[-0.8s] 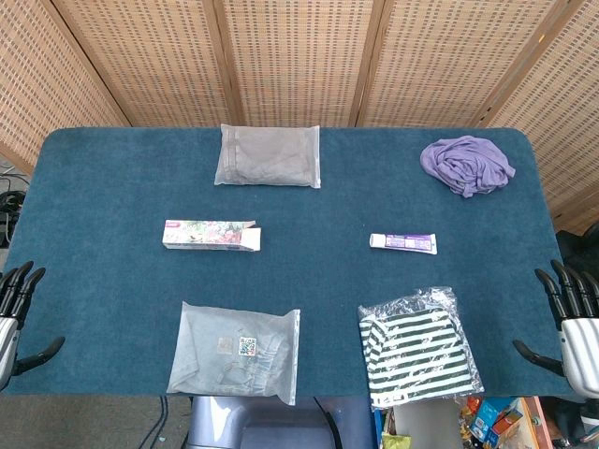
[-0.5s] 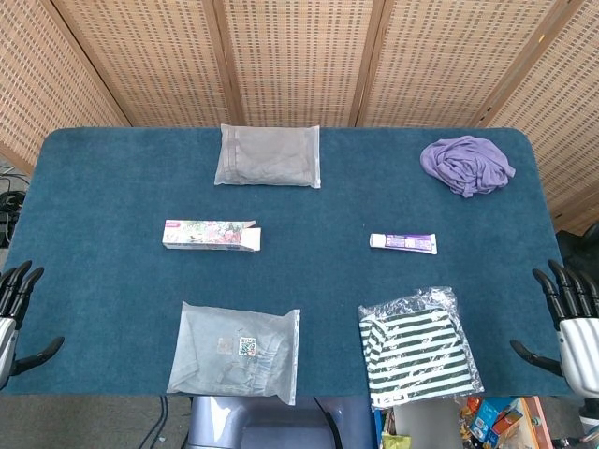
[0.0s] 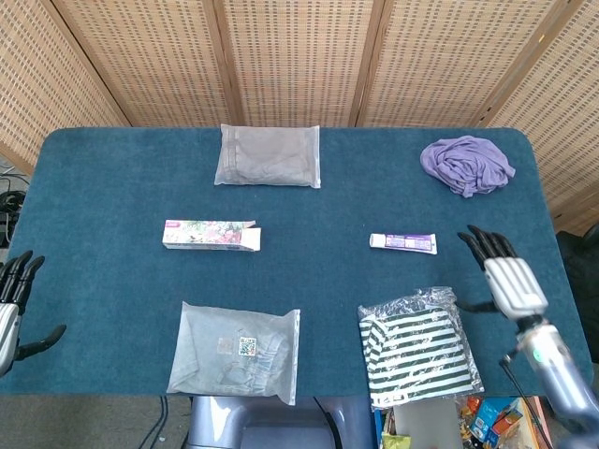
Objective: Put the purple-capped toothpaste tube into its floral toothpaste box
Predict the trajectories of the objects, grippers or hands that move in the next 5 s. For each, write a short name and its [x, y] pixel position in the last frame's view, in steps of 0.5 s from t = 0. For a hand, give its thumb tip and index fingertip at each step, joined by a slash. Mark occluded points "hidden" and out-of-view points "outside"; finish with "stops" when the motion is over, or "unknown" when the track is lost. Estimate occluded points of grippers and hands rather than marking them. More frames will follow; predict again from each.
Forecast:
purple and white toothpaste tube: [403, 242] [403, 242] [403, 242] [403, 242] [401, 244] [397, 248] [406, 254] [424, 258] [434, 257] [437, 256] [428, 246]
floral toothpaste box: [211, 235] [211, 235] [211, 235] [211, 235] [211, 235] [211, 235] [211, 235] [211, 235] [211, 235] [218, 233] [251, 233]
left robot hand: [66, 326]/[44, 256] [69, 314]/[49, 247] [66, 311]/[45, 244] [63, 309]/[41, 242] [61, 308]/[38, 241] [74, 300]/[57, 232] [123, 278]/[127, 215] [176, 259]/[193, 204] [199, 256]/[216, 212] [213, 252]/[222, 217] [247, 253]/[248, 215]
right robot hand: [456, 302]/[459, 234] [417, 260]/[419, 217] [409, 262]/[411, 224] [405, 259]/[408, 227] [402, 255]/[405, 231] [398, 257]/[399, 235] [409, 264]/[408, 241] [425, 267]/[424, 243] [433, 267]/[432, 242] [436, 265]/[434, 240] [430, 256]/[420, 224]

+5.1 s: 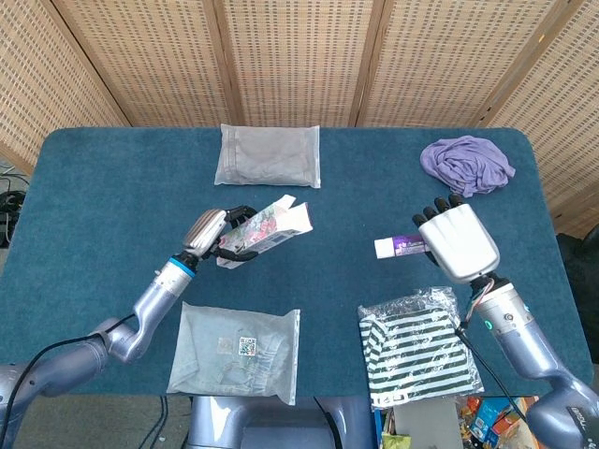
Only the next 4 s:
purple and white toothpaste tube: [425, 242] [395, 218] [375, 217] [382, 216] [381, 224] [343, 229] hidden hidden hidden
floral toothpaste box: [260, 233] [297, 244] [307, 242] [309, 241] [309, 240] [312, 241] [307, 231] [244, 239] [222, 254]
left robot hand: [256, 254]/[256, 215] [289, 266]/[298, 226] [300, 264]/[307, 222] [303, 264]/[309, 221] [307, 263]/[313, 220] [314, 262]/[316, 218] [300, 253]/[303, 209] [235, 258]/[245, 222] [212, 272]/[224, 238]
right robot hand: [428, 254]/[416, 219] [395, 229]/[380, 201] [373, 227]/[352, 205] [376, 227]/[356, 205] [373, 233]/[353, 218] [349, 249]/[310, 201] [397, 224]/[364, 163] [467, 236]/[446, 165] [475, 266]/[469, 198]

